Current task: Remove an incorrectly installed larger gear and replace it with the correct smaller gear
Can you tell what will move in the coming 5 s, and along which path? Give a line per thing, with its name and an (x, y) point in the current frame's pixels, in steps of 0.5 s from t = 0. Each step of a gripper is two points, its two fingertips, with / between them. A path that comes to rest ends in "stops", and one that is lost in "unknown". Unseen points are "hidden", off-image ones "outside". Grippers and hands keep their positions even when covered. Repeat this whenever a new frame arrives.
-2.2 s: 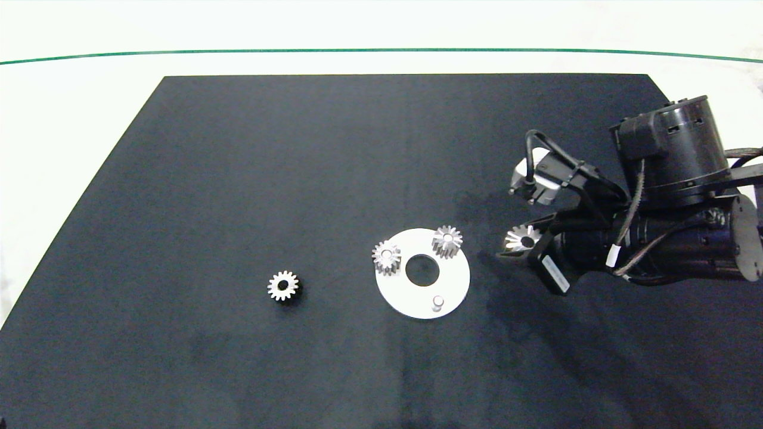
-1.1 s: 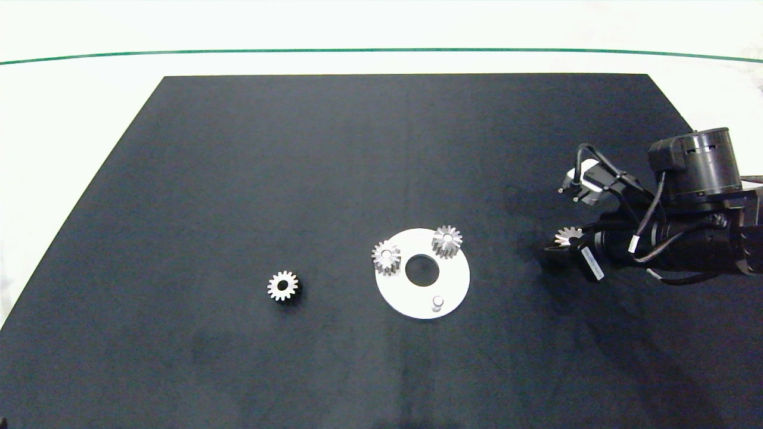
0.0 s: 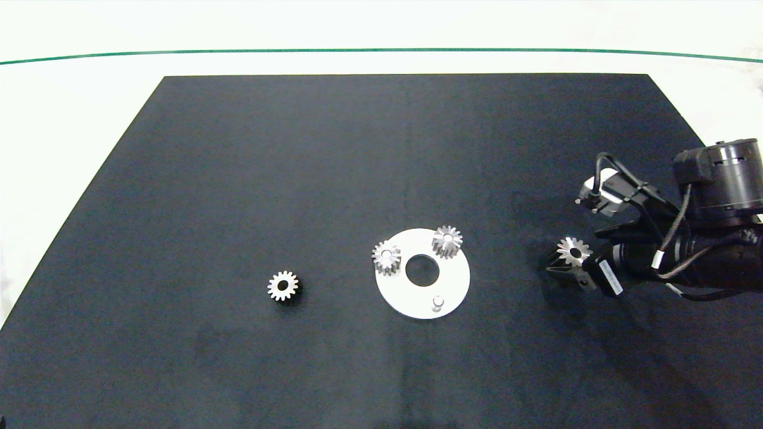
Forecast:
robot's left gripper: outside outside (76, 319)/(146, 385) (171, 304)/(229, 361) (220, 292)/(273, 344) (255, 274)/(307, 318) (268, 274)/(319, 317) (271, 270)/(322, 312) (272, 269)/(322, 309) (273, 271)/(316, 305) (276, 276)/(311, 303)
robot's right gripper: (557, 265)/(605, 229) (626, 264)/(687, 222) (680, 254)/(753, 210) (686, 253)/(760, 209) (683, 255)/(757, 212) stops

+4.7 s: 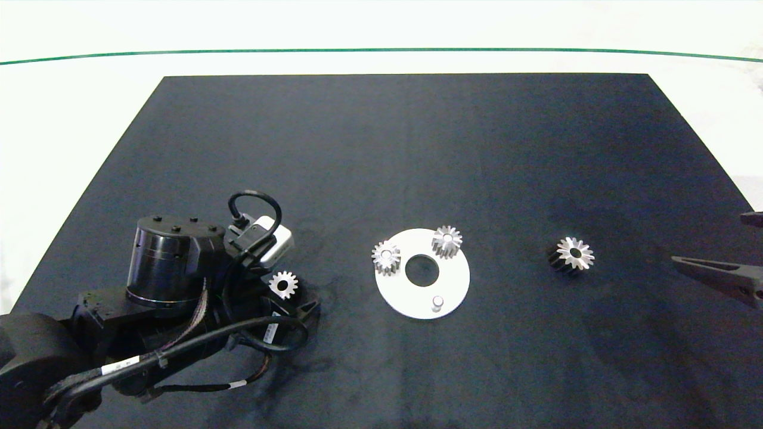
smaller silver gear: (284, 287) (284, 287) (287, 287) (291, 289) (291, 290) (296, 291) (305, 293) (313, 299) (333, 297) (373, 295) (412, 304)
robot's left gripper: (274, 273)/(314, 304) (278, 276)/(310, 301) (284, 280)/(309, 299) (288, 284)/(304, 297) (293, 287)/(301, 294) (295, 287)/(303, 293) (303, 284)/(311, 291) (318, 295)/(327, 304) (335, 291)/(344, 301) (376, 290)/(385, 300) (416, 302)/(425, 313)
robot's right gripper: (679, 256)/(751, 215) (680, 256)/(751, 215) (679, 257)/(751, 215) (678, 259)/(748, 218) (678, 259)/(748, 218) (677, 260)/(747, 218) (674, 261)/(743, 220) (671, 260)/(739, 221) (683, 257)/(754, 219) (737, 245)/outside outside

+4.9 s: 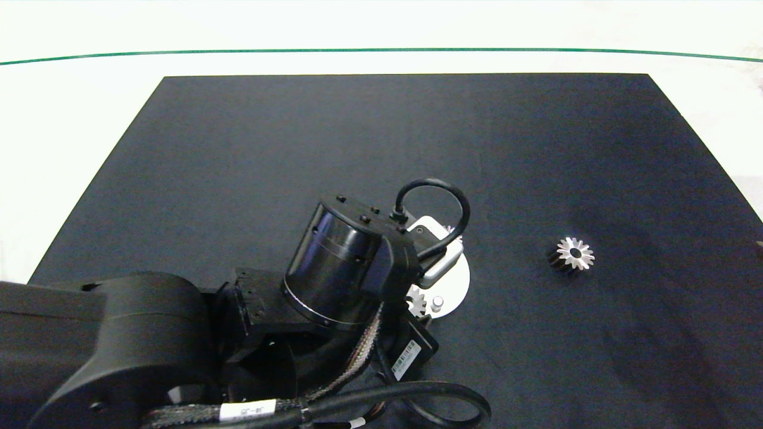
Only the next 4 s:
smaller silver gear: (412, 304) hidden hidden hidden hidden hidden hidden hidden (433, 303)
robot's left gripper: (412, 300)/(421, 311) (434, 307)/(443, 317) (443, 294)/(452, 304) (445, 295)/(454, 305) (437, 291)/(446, 301) (415, 273)/(467, 332) (407, 260)/(460, 316) (325, 208)/(384, 250) (126, 167)/(213, 200)
robot's right gripper: outside (759, 258)/outside (757, 264)/outside (756, 265)/outside (751, 271)/outside (750, 272)/outside (751, 272)/outside outside outside

